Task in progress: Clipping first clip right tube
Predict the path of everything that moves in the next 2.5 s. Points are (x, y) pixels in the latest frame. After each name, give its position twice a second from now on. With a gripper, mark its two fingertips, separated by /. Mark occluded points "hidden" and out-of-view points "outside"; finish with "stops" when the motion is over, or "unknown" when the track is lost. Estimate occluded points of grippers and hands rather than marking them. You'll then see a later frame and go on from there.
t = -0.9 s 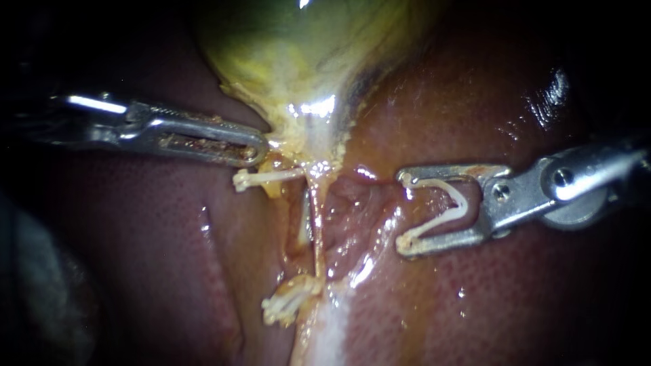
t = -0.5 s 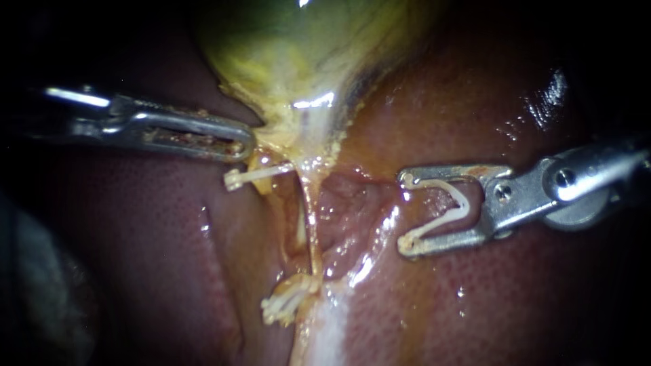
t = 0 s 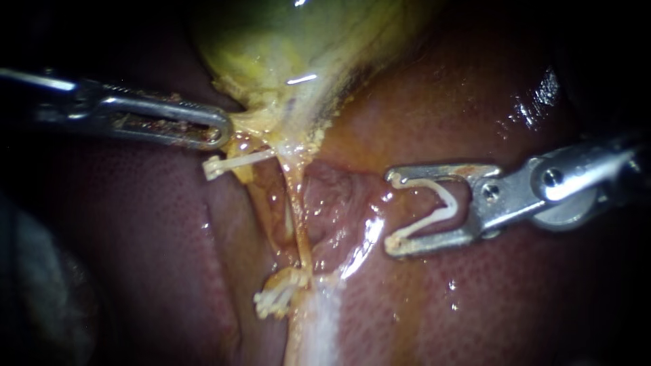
white surgical clip: (422, 211) (369, 230) (340, 257) (310, 285) (300, 299) (297, 294)
right gripper: (388, 175)/(387, 249) (338, 199)/(333, 265) (307, 229)/(303, 294) (276, 258)/(273, 323) (264, 276)/(261, 331) (258, 288)/(257, 311)

